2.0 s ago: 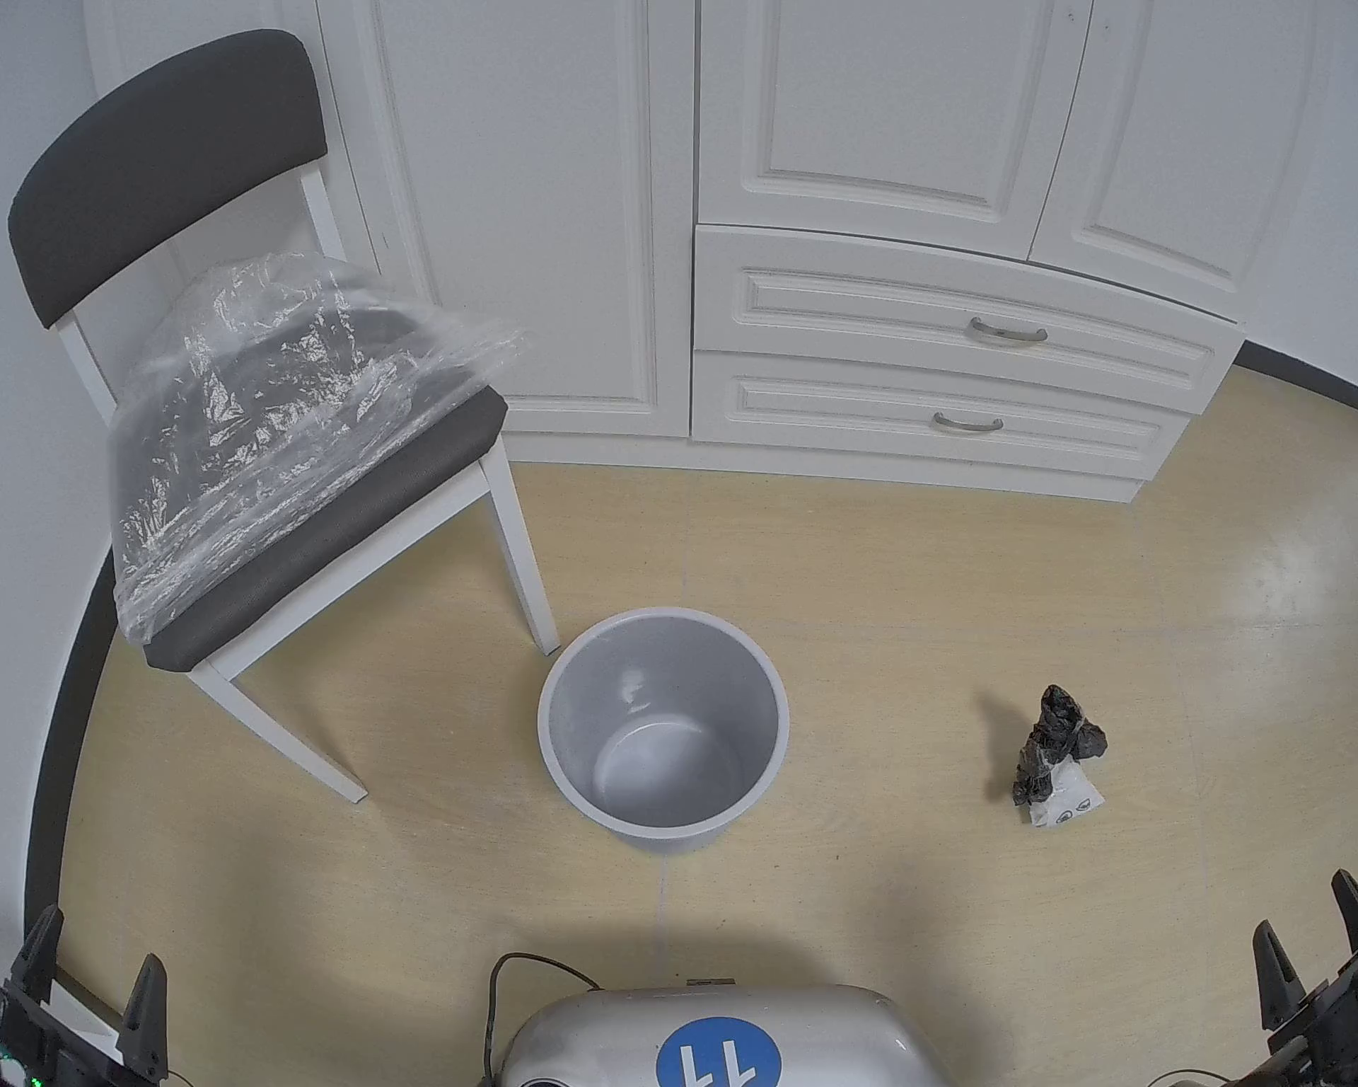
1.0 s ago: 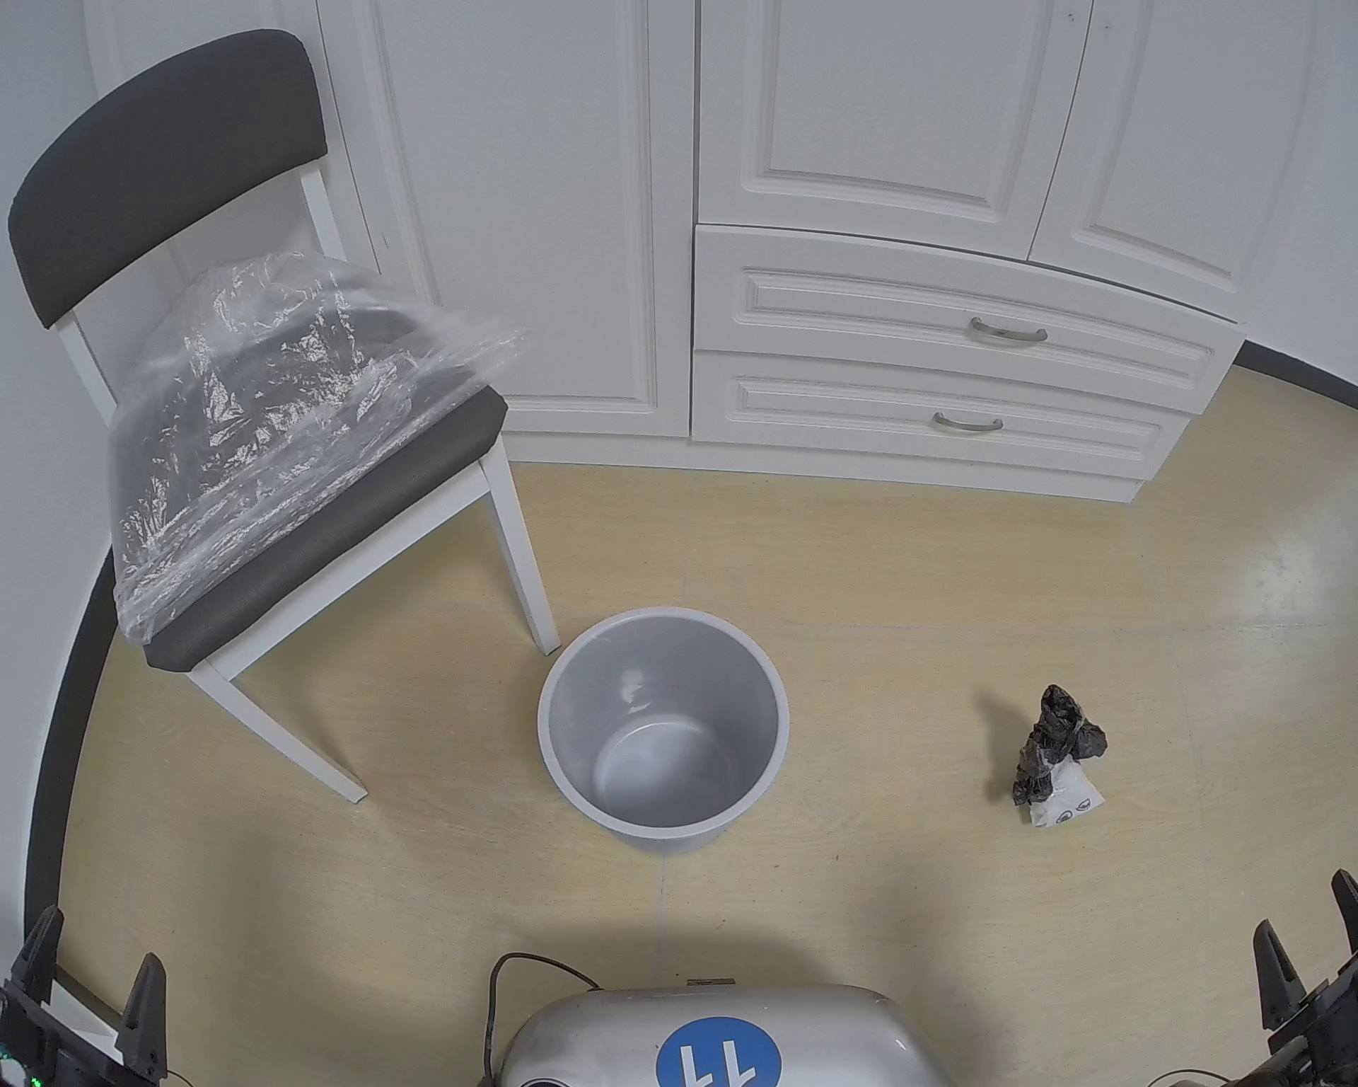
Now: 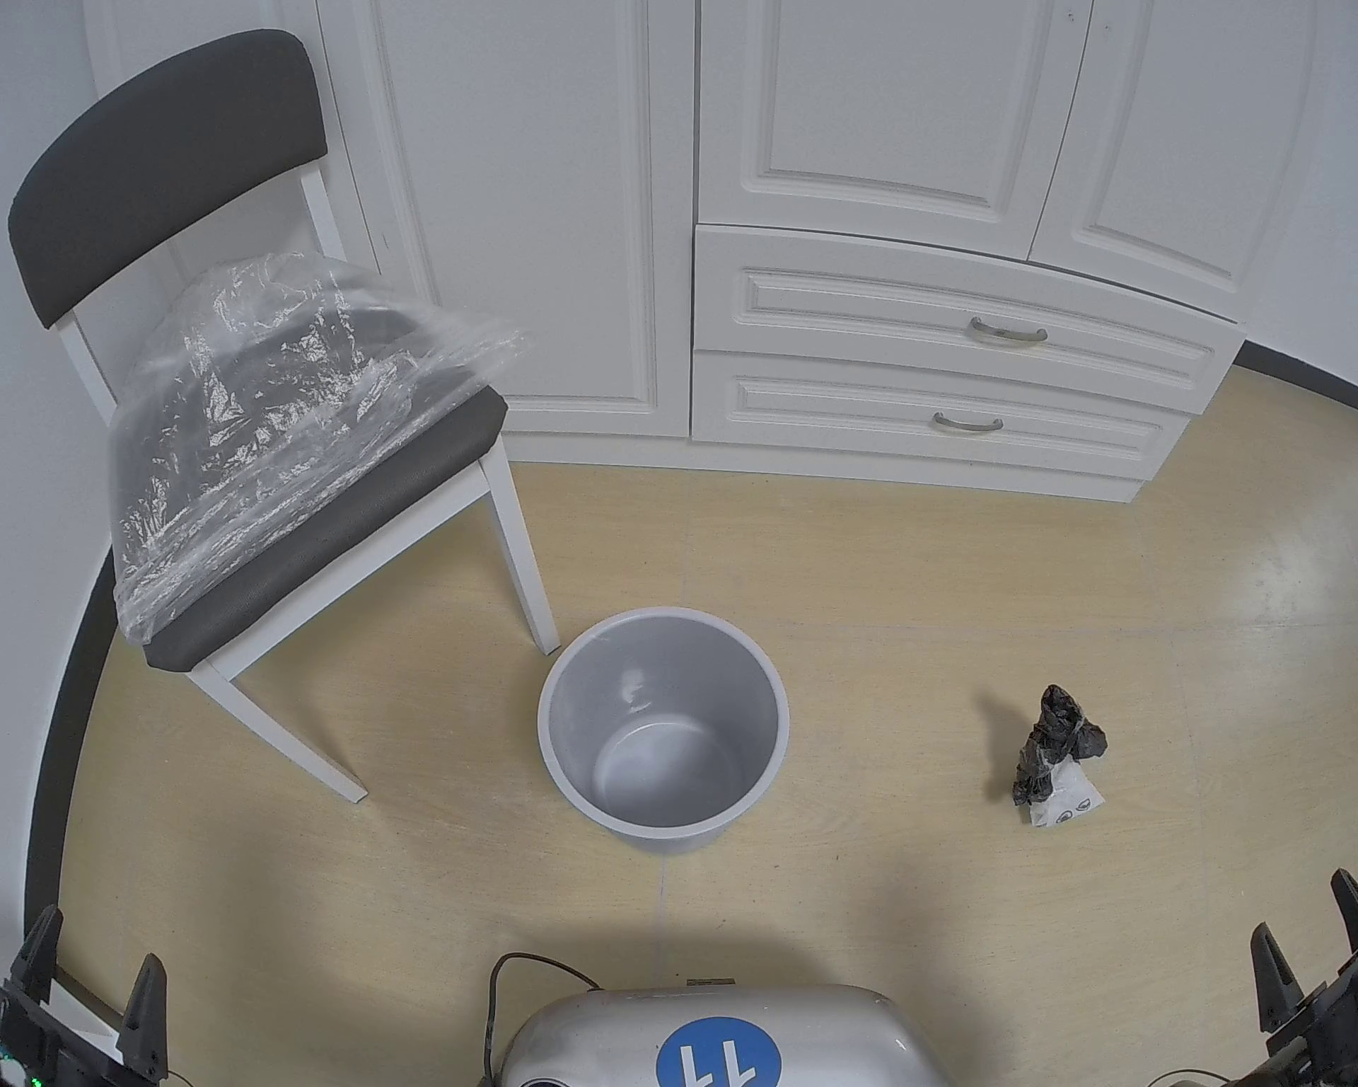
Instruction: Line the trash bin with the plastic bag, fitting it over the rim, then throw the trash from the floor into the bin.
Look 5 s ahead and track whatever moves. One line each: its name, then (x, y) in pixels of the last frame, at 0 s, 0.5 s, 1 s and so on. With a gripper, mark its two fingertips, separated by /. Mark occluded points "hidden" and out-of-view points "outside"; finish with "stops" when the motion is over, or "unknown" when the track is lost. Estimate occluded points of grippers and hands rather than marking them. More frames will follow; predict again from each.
robot's left gripper: (59, 912)/(153, 957) (39, 892)/(130, 937) outside/(46, 896) outside/(43, 799) outside/(92, 725) (21, 612)/(112, 643) (73, 645)/(159, 667) (74, 635)/(156, 642) (61, 620)/(139, 615) stops
robot's right gripper: (1262, 927)/(1335, 876) (1264, 925)/(1338, 874) (1265, 924)/(1338, 874) (1325, 849)/outside (1321, 551)/outside (1215, 529)/(1281, 552) (1138, 540)/(1212, 568) (1130, 546)/(1204, 573) (1137, 537)/(1210, 566) (1145, 521)/(1217, 553) (1152, 512)/(1222, 547)

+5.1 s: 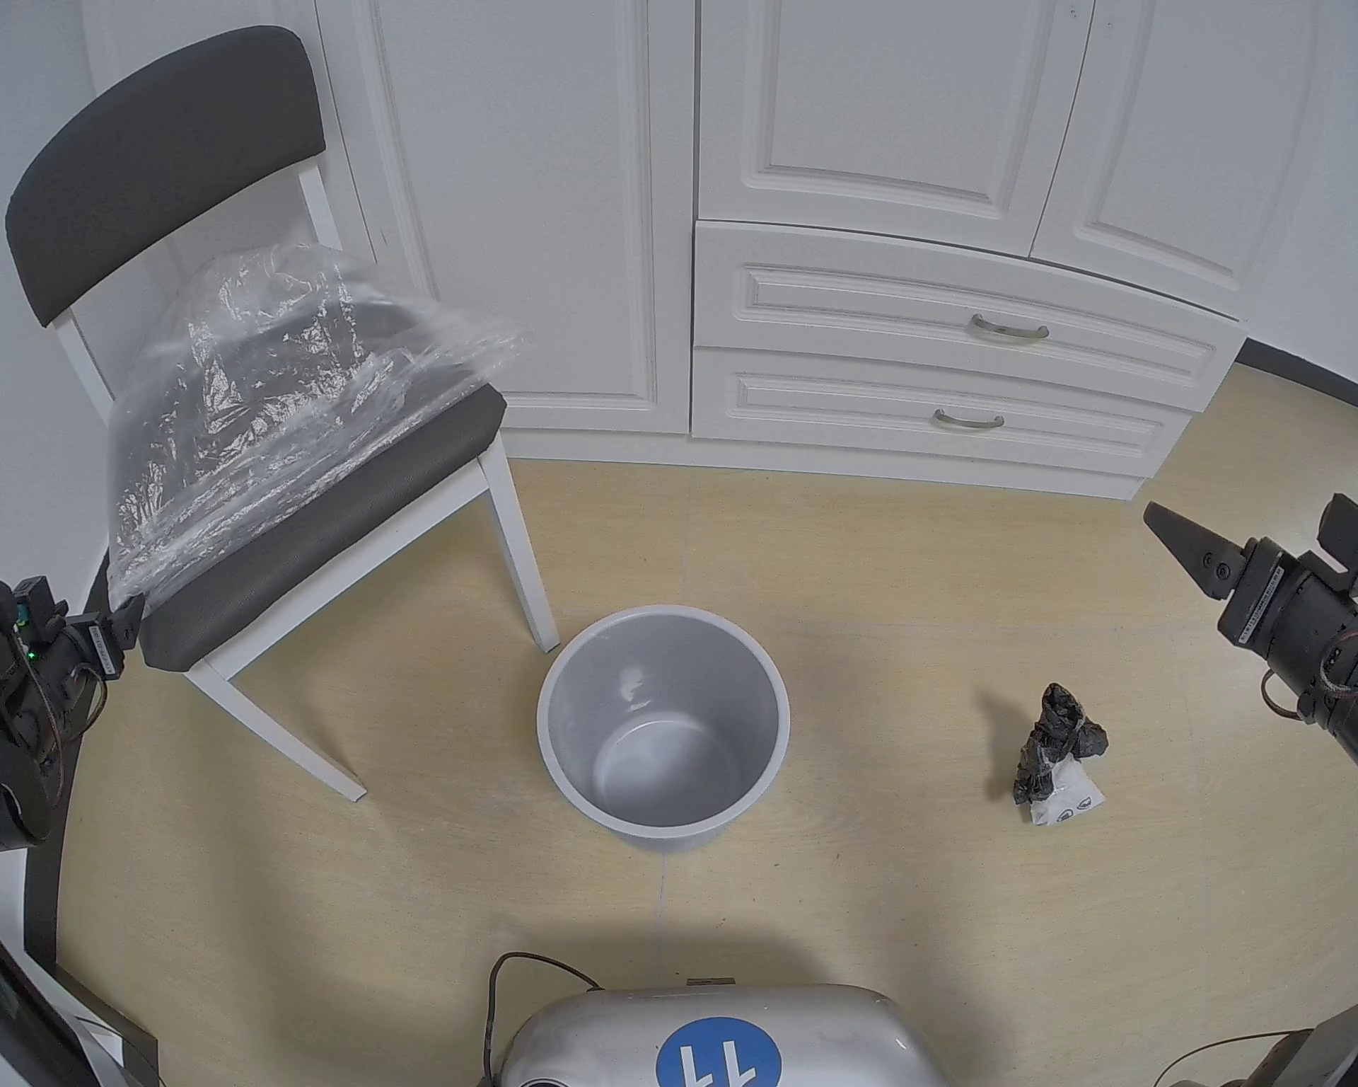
clear plastic bag: (282, 403) (284, 394) (284, 394) (282, 397) (292, 400) (316, 411) (341, 428) (361, 446) (390, 484) (399, 523) (417, 569)
robot's left gripper: (64, 608)/(136, 595) (73, 588)/(140, 569) (85, 572)/(124, 553) (102, 563)/(106, 561) (115, 540)/(119, 538) (169, 545)/(173, 544) (234, 560)/(238, 560) (252, 521)/(258, 520) (181, 505)/(185, 503) (163, 488)/(166, 486) (170, 491)/(173, 491)
robot's right gripper: (1153, 511)/(1222, 546) (1156, 506)/(1223, 543) (1152, 498)/(1213, 541) (1146, 520)/(1206, 552) (1170, 550)/(1228, 561) (1195, 568)/(1257, 561) (1212, 578)/(1275, 568) (1222, 612)/(1287, 587) (1249, 597)/(1309, 571) (1262, 591)/(1315, 559) (1264, 612)/(1309, 560)

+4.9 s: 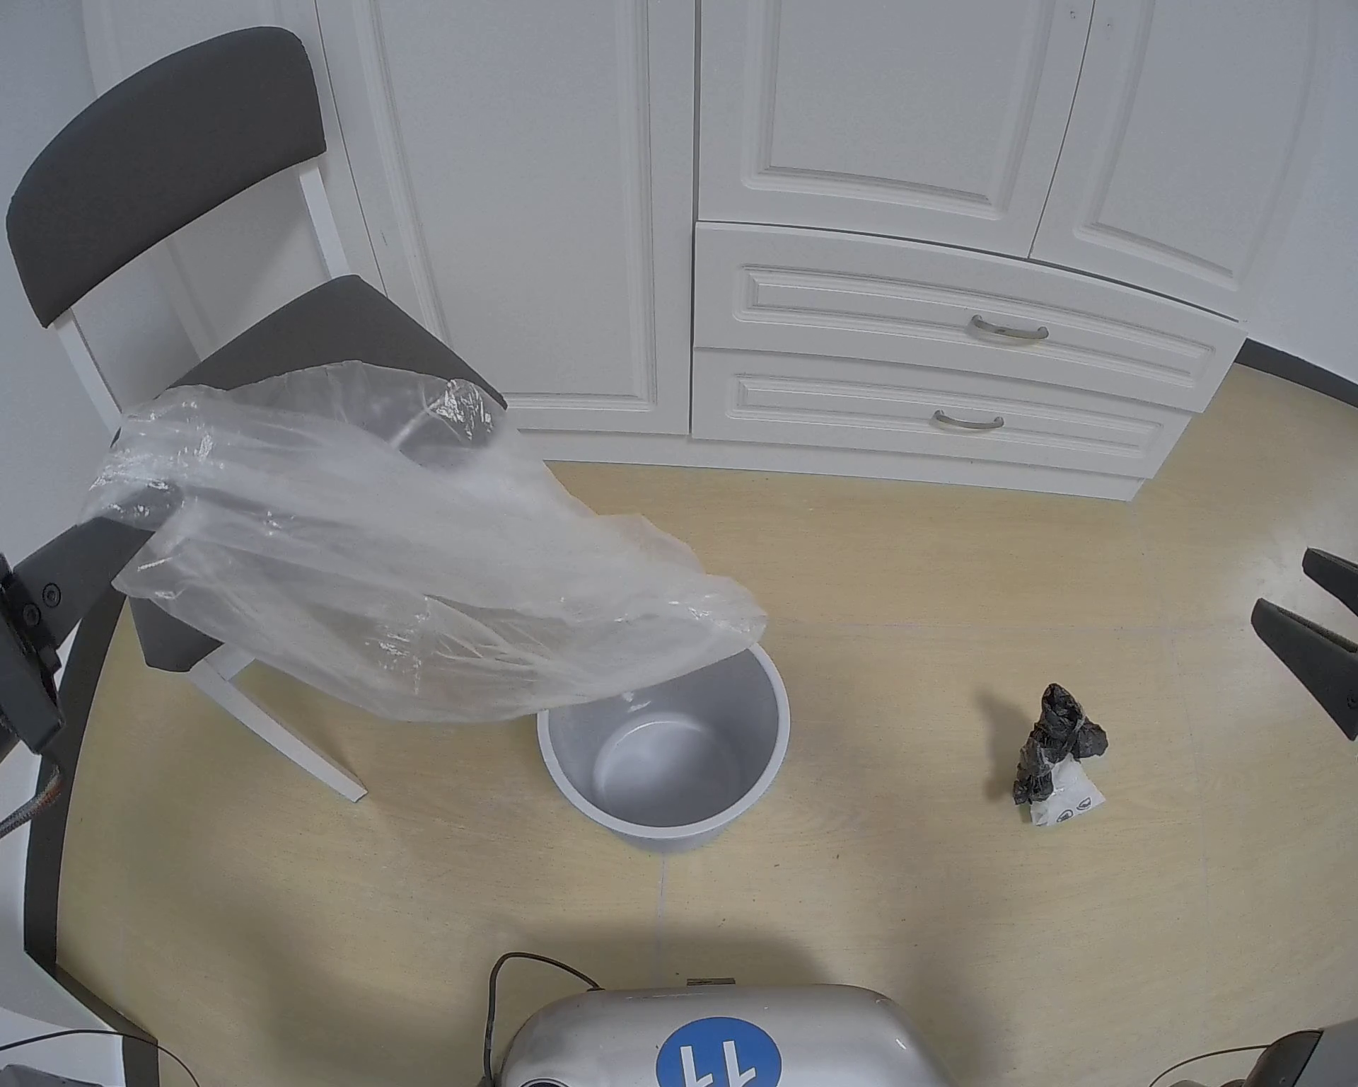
clear plastic bag: (407, 552) (453, 635) (499, 718) (519, 749) (486, 716) (443, 664) (418, 671) (414, 711) (403, 735) (397, 739) (376, 769)
robot's left gripper: (168, 488)/(171, 488) (193, 522)/(196, 522) (301, 624)/(306, 627) (327, 643)/(331, 646) (258, 554)/(261, 556) (213, 530)/(214, 532) (98, 555)/(93, 561) (89, 636)/(83, 647) (102, 638)/(97, 649) (96, 630)/(90, 640) (87, 629)/(81, 639)
robot's right gripper: (1263, 609)/(1309, 559) (1238, 619)/(1280, 566) (1180, 619)/(1231, 578) (1104, 644)/(1168, 600) (971, 826)/(1060, 734) (850, 866)/(958, 786) (786, 847)/(903, 793) (802, 865)/(918, 802) (871, 769)/(978, 727) (773, 797)/(885, 762) (723, 857)/(836, 820)

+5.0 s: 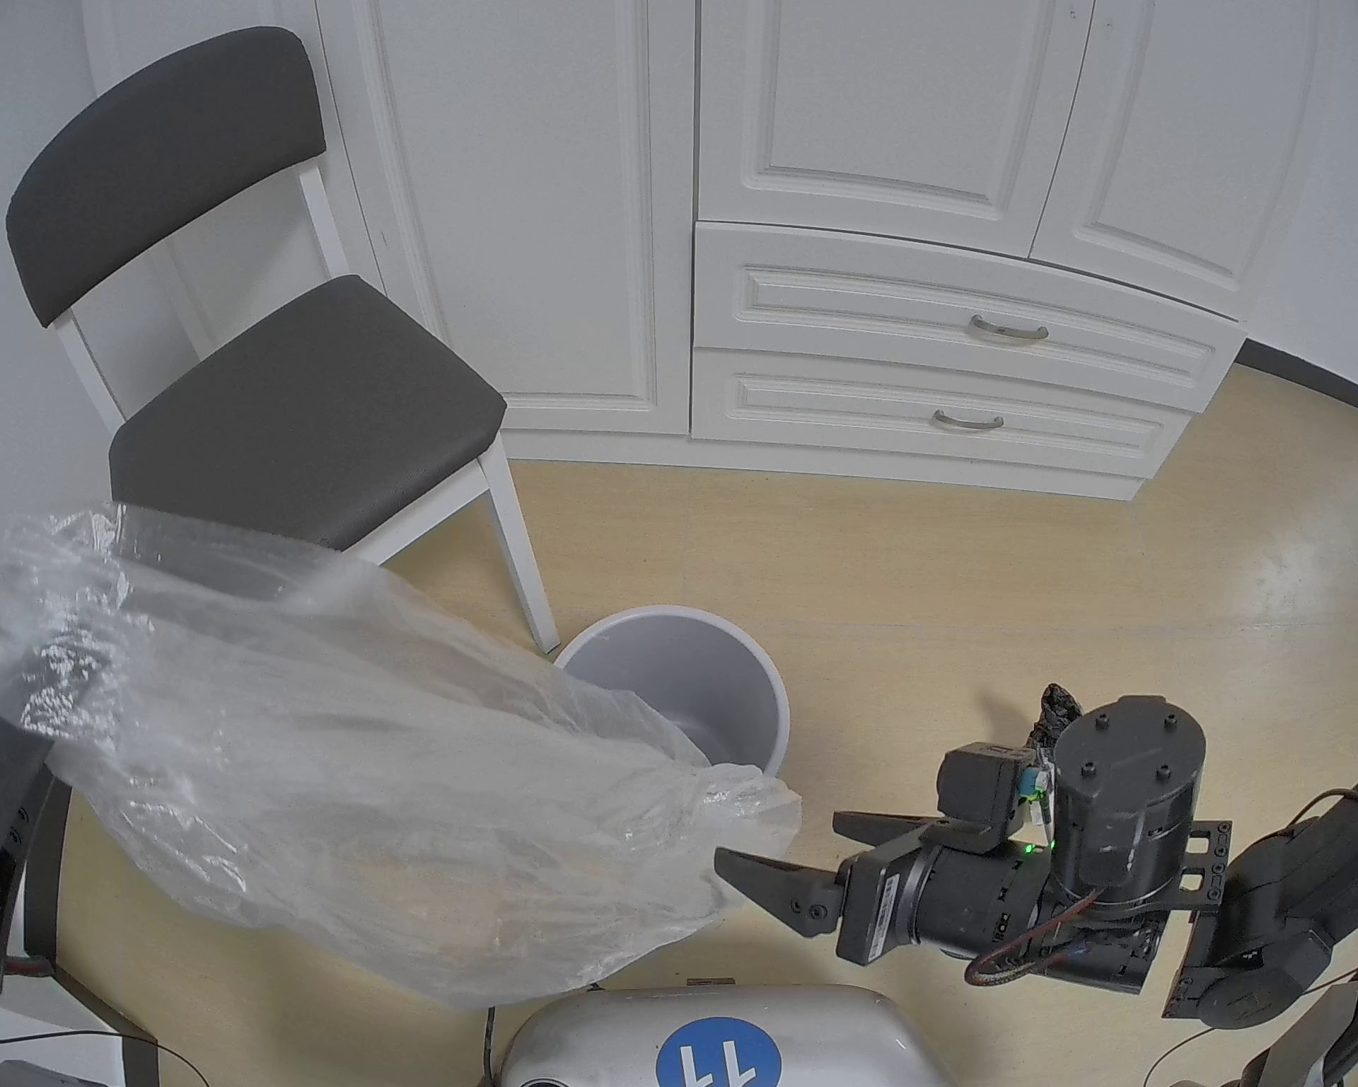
clear plastic bag: (376, 769) (379, 746) (373, 730) (373, 730) (393, 760) (541, 798) (651, 760) (748, 726) (752, 728) (758, 738) (771, 713)
robot's left gripper: (87, 629)/(81, 639) (51, 630)/(43, 641) (7, 596)/outside (19, 607)/(9, 617) (55, 654)/(46, 666) (283, 731)/(282, 740) (370, 732)/(373, 739) (366, 687)/(373, 690) (366, 679)/(373, 682) (364, 687)/(371, 690) (362, 693)/(368, 695)
robot's right gripper: (723, 857)/(836, 820) (716, 802)/(826, 783) (725, 763)/(825, 756) (724, 783)/(822, 769) (777, 774)/(782, 773) (846, 719)/(851, 718) (956, 642)/(961, 642) (1089, 625)/(1094, 623) (1139, 733)/(1144, 728) (1146, 729)/(1150, 724) (1165, 660)/(1169, 657)

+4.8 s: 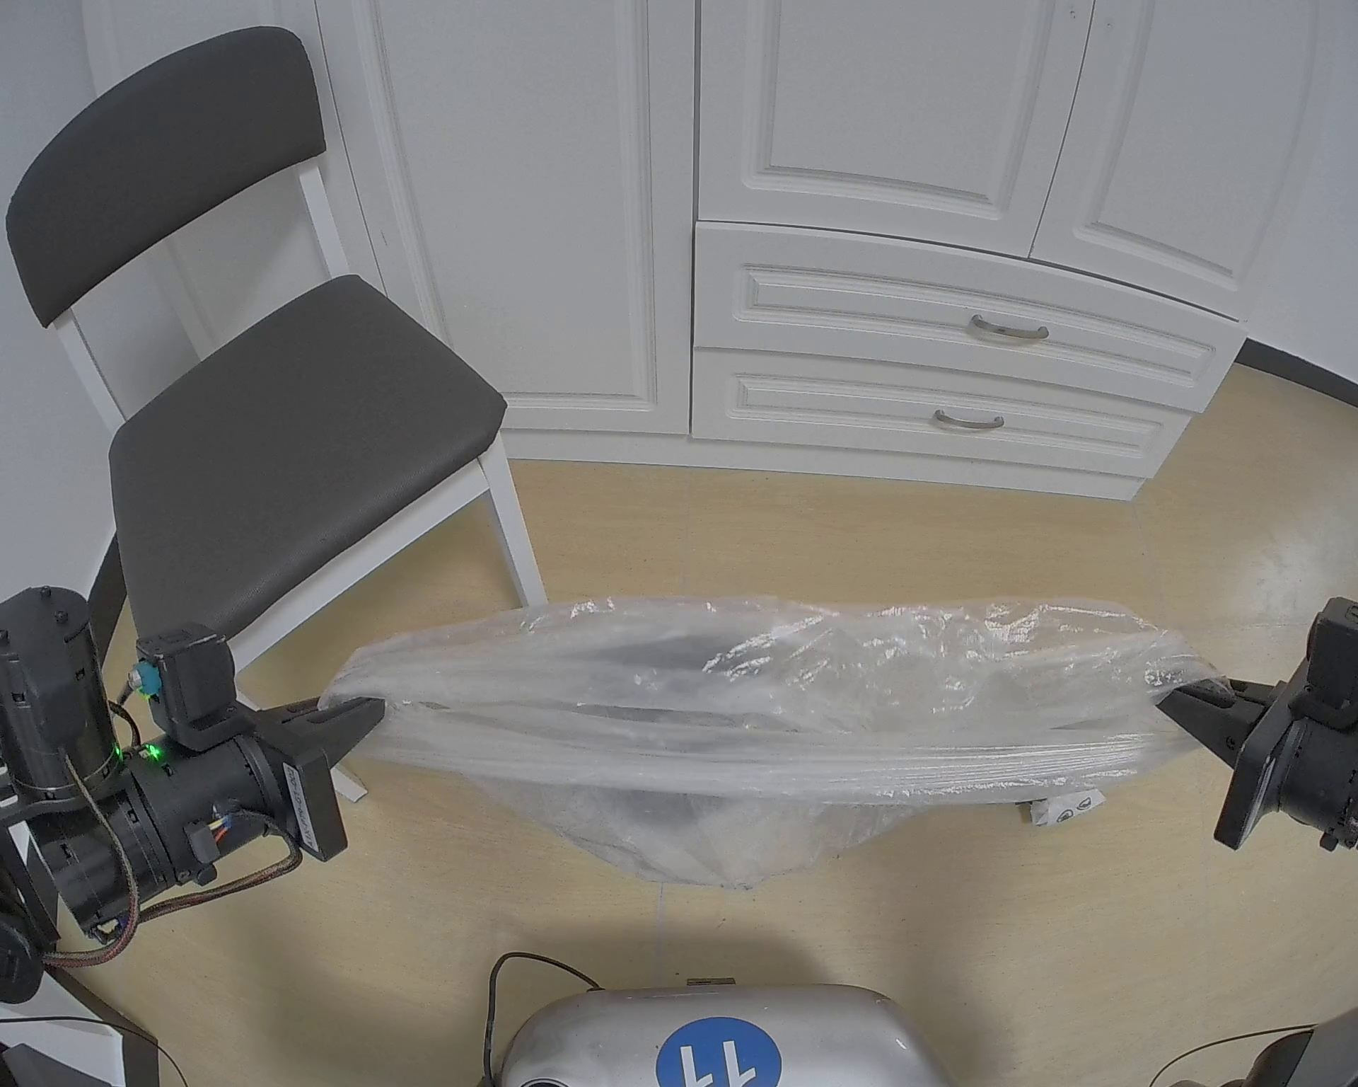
clear plastic bag: (768, 726) (774, 692) (770, 699) (763, 702) (755, 706) (749, 714) (746, 721) (750, 689) (751, 689) (747, 724) (724, 739)
robot's left gripper: (369, 696)/(375, 699) (356, 687)/(362, 689) (343, 669)/(349, 671) (309, 642)/(314, 643) (290, 621)/(294, 622) (295, 631)/(300, 632) (307, 640)/(312, 641) (412, 578)/(418, 581) (623, 599)/(630, 603) (607, 614)/(614, 616) (595, 641)/(603, 643)
robot's right gripper: (1161, 684)/(1165, 680) (1167, 639)/(1172, 636) (1163, 661)/(1166, 659) (1172, 653)/(1174, 651) (1208, 659)/(1210, 657) (1200, 707)/(1203, 704) (1180, 715)/(1183, 712) (1067, 572)/(1071, 570) (926, 646)/(931, 641) (882, 696)/(887, 692) (832, 668)/(837, 666)

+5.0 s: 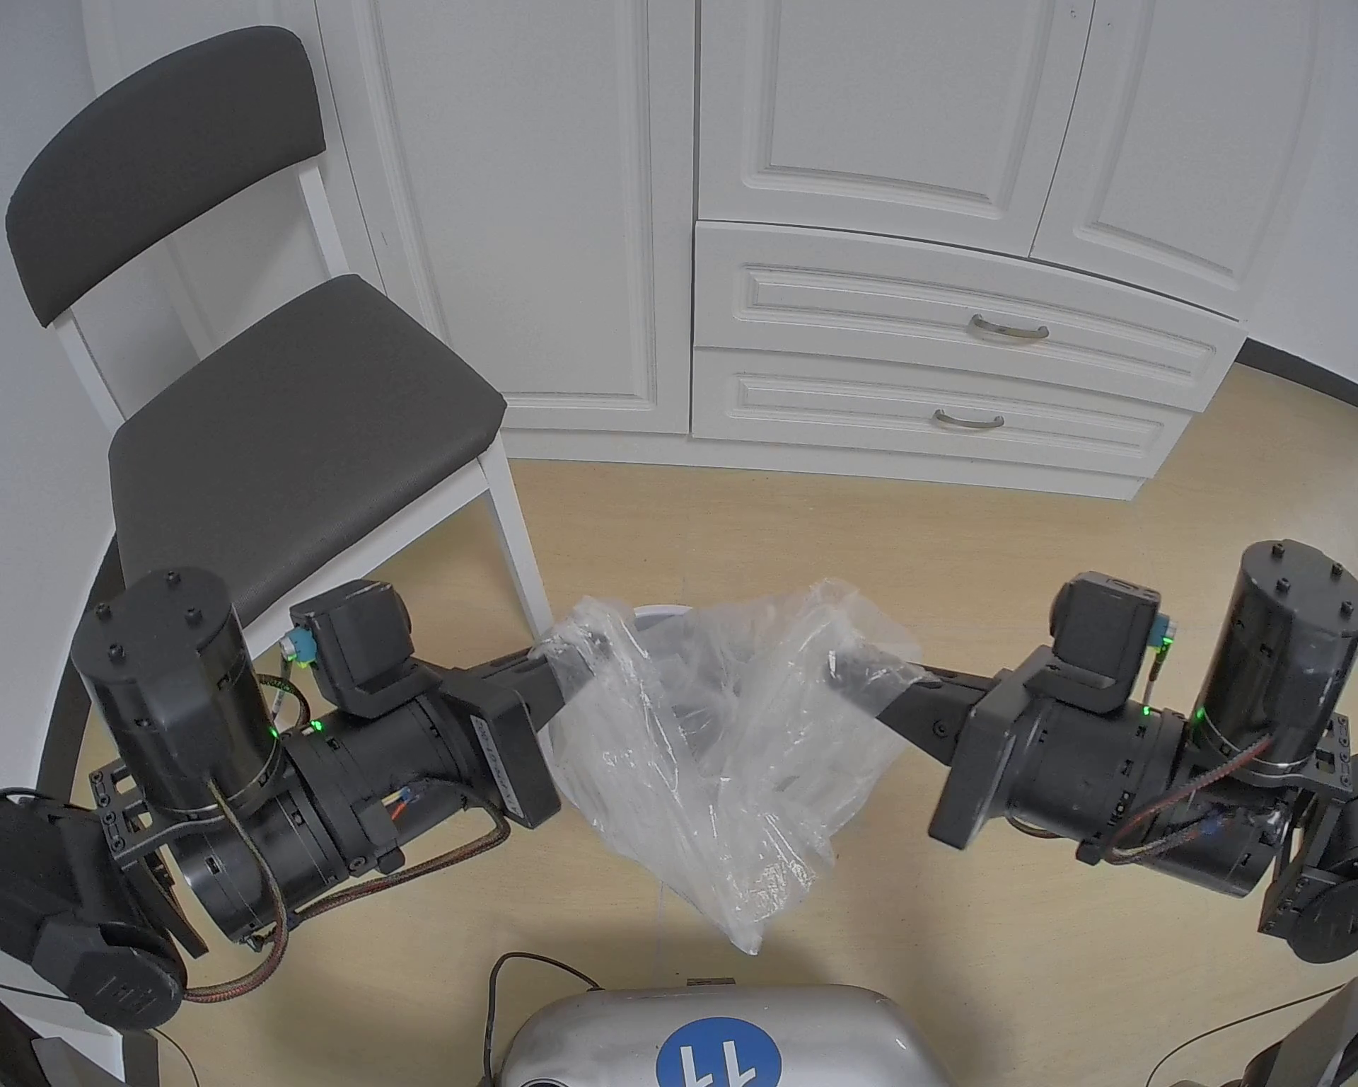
clear plastic bag: (724, 739) (681, 690) (688, 687) (695, 684) (691, 688) (684, 695) (675, 703) (678, 694) (691, 701) stops
robot's left gripper: (595, 641)/(603, 643) (597, 637)/(604, 638) (600, 632)/(606, 632) (677, 608)/(683, 607) (695, 627)/(701, 626) (672, 647)/(677, 645) (631, 590)/(636, 588) (652, 587)/(657, 585) (693, 604)/(698, 602) (713, 643)/(717, 641) (723, 665)/(728, 663)
robot's right gripper: (832, 668)/(837, 666) (738, 630)/(744, 630) (713, 672)/(717, 672) (783, 639)/(787, 640) (809, 615)/(813, 617) (747, 690)/(752, 691) (689, 748)/(693, 747) (736, 724)/(740, 725) (806, 670)/(810, 671) (796, 670)/(800, 671) (756, 667)/(760, 668)

